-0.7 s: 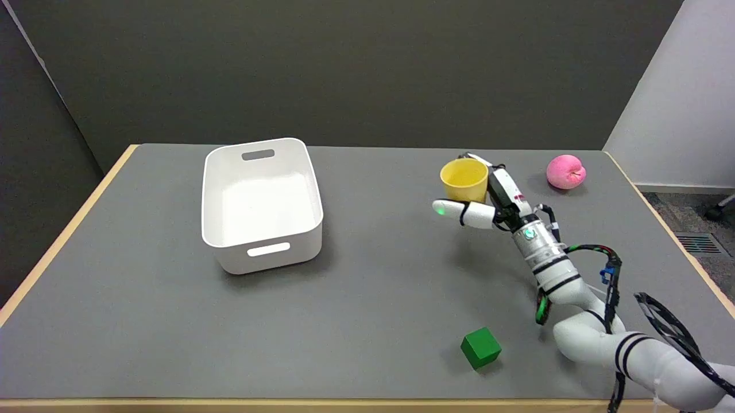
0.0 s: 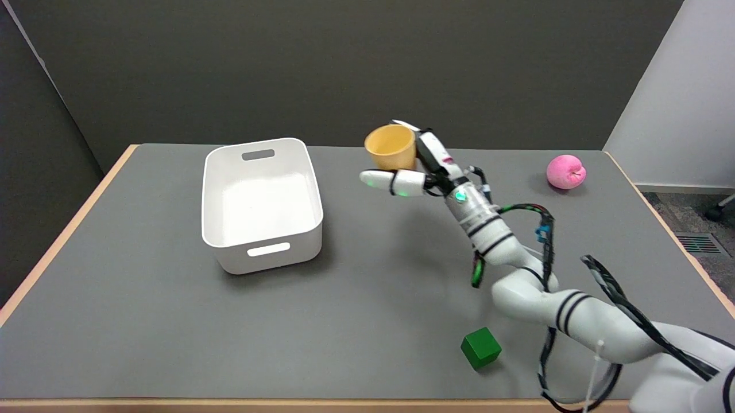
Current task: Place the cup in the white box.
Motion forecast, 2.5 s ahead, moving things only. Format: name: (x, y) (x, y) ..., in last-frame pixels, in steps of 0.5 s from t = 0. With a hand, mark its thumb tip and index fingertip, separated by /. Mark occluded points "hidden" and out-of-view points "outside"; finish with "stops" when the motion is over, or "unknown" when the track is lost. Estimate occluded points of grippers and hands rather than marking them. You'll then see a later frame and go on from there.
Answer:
yellow cup: (390, 150) (349, 153) (308, 156) (282, 163) (274, 170) (267, 175)
robot hand: (362, 176)/(392, 123) (325, 182)/(348, 125) (288, 189)/(305, 128) (266, 193)/(269, 135) (256, 195)/(255, 132) (243, 195)/(253, 126)

